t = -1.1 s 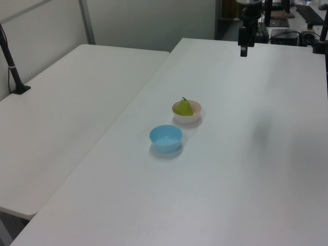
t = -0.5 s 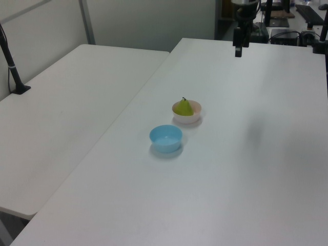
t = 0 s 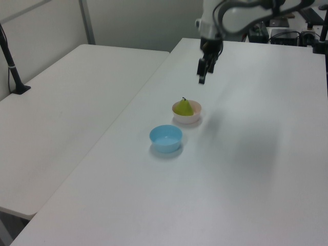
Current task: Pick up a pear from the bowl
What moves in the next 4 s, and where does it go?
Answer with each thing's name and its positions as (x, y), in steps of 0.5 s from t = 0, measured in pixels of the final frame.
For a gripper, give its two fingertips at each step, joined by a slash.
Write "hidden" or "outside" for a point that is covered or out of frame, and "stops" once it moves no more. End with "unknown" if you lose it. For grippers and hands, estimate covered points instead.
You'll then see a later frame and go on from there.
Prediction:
green pear: (184, 109) (182, 109) (181, 109) (178, 95) (199, 78) (231, 73) (231, 98) (230, 108) (230, 108)
gripper: (210, 74)/(201, 84) (191, 100)/(182, 111) (188, 106)/(180, 117) (182, 96)/(175, 105) (213, 59)/(207, 66) (235, 72)/(232, 80) (232, 98)/(230, 108) (231, 95)/(228, 107) (241, 59)/(236, 70)

